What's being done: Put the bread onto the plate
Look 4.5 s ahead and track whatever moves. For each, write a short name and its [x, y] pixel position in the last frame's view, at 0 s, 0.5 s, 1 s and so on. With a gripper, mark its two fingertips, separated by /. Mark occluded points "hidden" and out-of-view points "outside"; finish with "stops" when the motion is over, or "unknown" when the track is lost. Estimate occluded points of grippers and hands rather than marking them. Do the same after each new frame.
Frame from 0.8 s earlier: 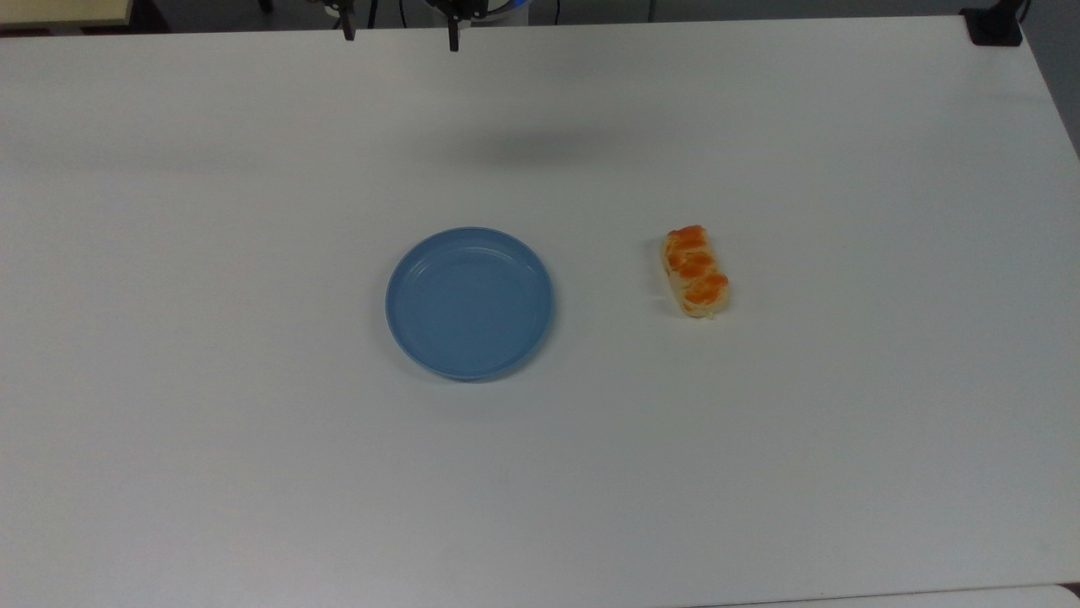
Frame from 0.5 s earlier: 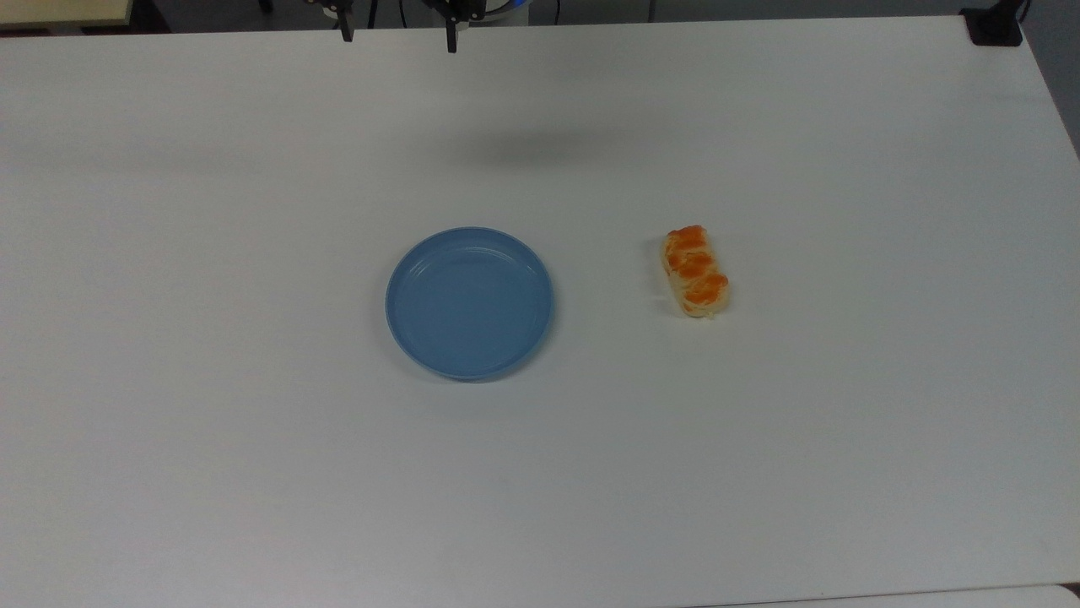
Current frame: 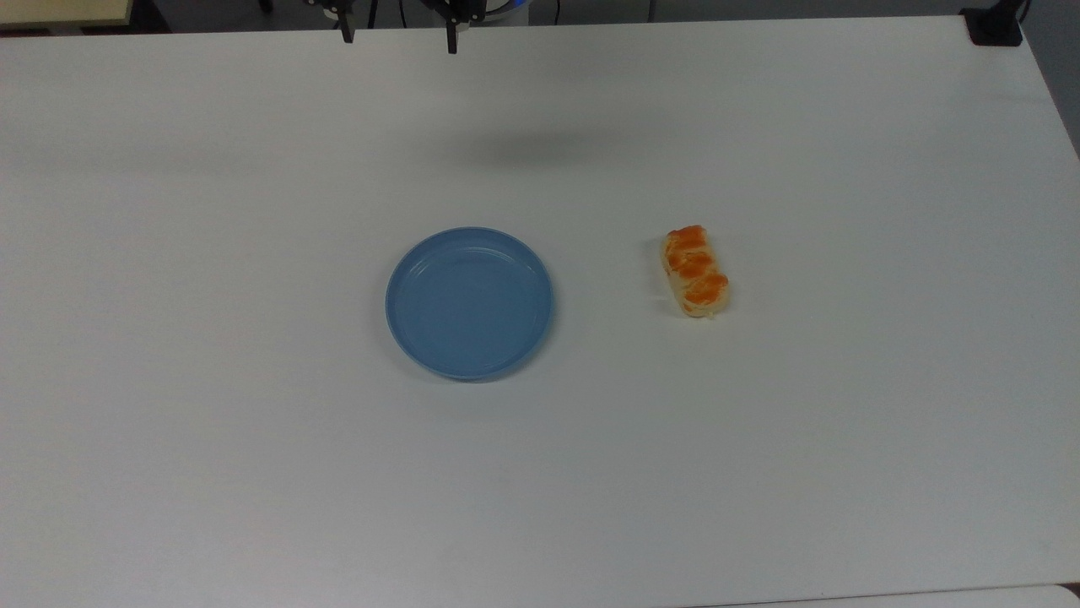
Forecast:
golden bread: [695, 272] [695, 272] [695, 272] [695, 272] [695, 272] [694, 277] [585, 278] [491, 280] [472, 291] [472, 297]
gripper: [356, 35]/[448, 47] [425, 101]/[514, 104] [568, 179]/[647, 184] [658, 230]/[730, 237] [658, 257]/[724, 263] [684, 268]/[703, 269] [585, 264]/[606, 266] [461, 262]/[484, 265] [438, 276]/[494, 284] [413, 233]/[492, 247]

